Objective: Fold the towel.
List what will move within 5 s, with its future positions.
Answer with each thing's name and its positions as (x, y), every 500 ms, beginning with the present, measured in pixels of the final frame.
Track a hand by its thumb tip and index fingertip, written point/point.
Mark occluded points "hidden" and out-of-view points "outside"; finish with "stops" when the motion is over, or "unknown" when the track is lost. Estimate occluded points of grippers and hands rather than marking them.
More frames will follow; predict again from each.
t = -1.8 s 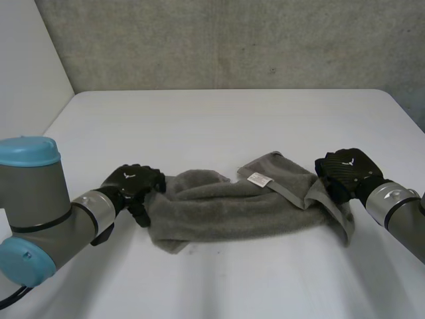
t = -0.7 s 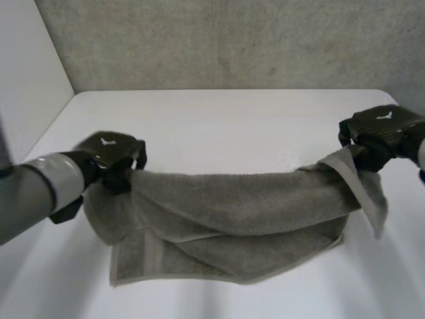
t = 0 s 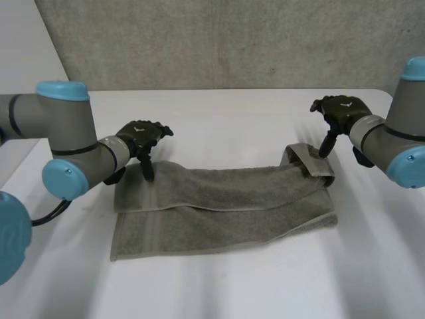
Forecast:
grey towel: (222, 206) (222, 206) (222, 206) (219, 204) (215, 202) (212, 200) (212, 200) (220, 193) (233, 177) (226, 166) (231, 138)
left black-gloved robot hand: (150, 178)/(172, 134) (143, 214)/(162, 184) (138, 213)/(156, 184) (133, 190)/(148, 167) (127, 161)/(139, 146) (124, 143)/(133, 132) (123, 143)/(131, 133) (116, 136)/(126, 125) (101, 110)/(113, 97) (94, 84)/(106, 69) (106, 54)/(115, 38)
right black-gloved robot hand: (323, 155)/(312, 110) (337, 167)/(320, 118) (336, 179)/(318, 129) (334, 185)/(309, 136) (332, 190)/(299, 143) (323, 190)/(288, 153) (312, 181)/(287, 162) (350, 130)/(335, 113) (423, 44)/(414, 29) (416, 59)/(409, 44) (382, 32)/(373, 22)

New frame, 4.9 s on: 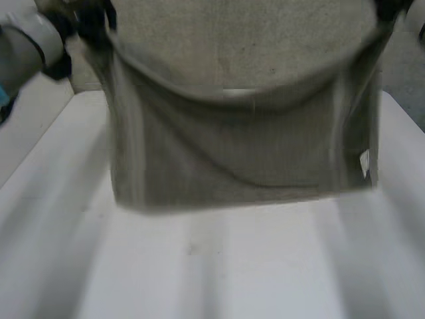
grey towel: (238, 141) (205, 125) (194, 126) (186, 126) (196, 125) (235, 121) (263, 158) (256, 161) (230, 124) (230, 146) (234, 143)
left black-gloved robot hand: (104, 47)/(114, 31) (112, 83)/(121, 68) (121, 75)/(131, 63) (111, 36)/(122, 25) (104, 30)/(114, 17) (101, 72)/(108, 55) (114, 122)/(123, 110) (125, 137)/(136, 127) (129, 124)/(137, 112) (119, 160)/(129, 150) (120, 160)/(129, 150)
right black-gloved robot hand: (387, 22)/(379, 13) (363, 70)/(349, 55) (294, 173)/(281, 118) (277, 169)/(268, 138) (301, 133)/(295, 117) (386, 50)/(381, 37) (387, 88)/(374, 75) (354, 134)/(336, 120) (334, 132)/(319, 117) (332, 179)/(323, 165) (357, 175)/(349, 163)

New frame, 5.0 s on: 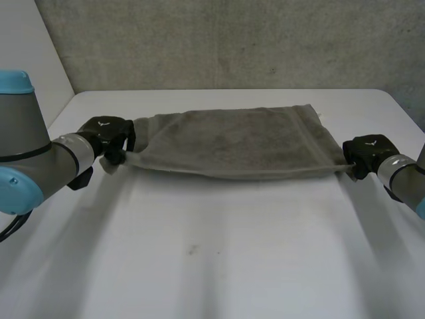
grey towel: (234, 143) (248, 166) (260, 188) (261, 183) (259, 177) (259, 177) (266, 178) (295, 184) (282, 185) (263, 186) (261, 187)
left black-gloved robot hand: (120, 160)/(129, 150) (116, 203)/(127, 192) (119, 212)/(131, 201) (137, 173)/(151, 152) (149, 174)/(170, 131) (155, 187)/(177, 136) (159, 198)/(183, 140) (157, 201)/(181, 142) (156, 203)/(180, 144) (157, 204)/(181, 145) (176, 200)/(202, 139)
right black-gloved robot hand: (357, 175)/(349, 163) outside outside (385, 156)/(367, 139) (370, 149)/(353, 128) (381, 175)/(365, 159) (400, 193)/(386, 180) (416, 154)/(403, 138) (290, 182)/(273, 165) (228, 204)/(202, 175) (297, 202)/(275, 172)

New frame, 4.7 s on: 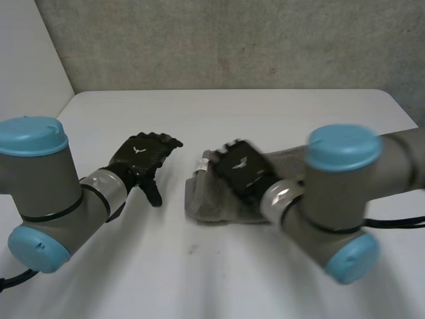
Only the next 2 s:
grey towel: (261, 187) (261, 187) (242, 185) (231, 190) (230, 192)
left black-gloved robot hand: (157, 204)/(181, 145) (189, 198)/(216, 136) (175, 193)/(198, 129) (162, 180)/(178, 115) (201, 197)/(215, 135)
right black-gloved robot hand: (241, 196)/(212, 159) (335, 207)/(317, 180) (268, 192)/(249, 170) (222, 214)/(195, 180) (252, 207)/(229, 156)

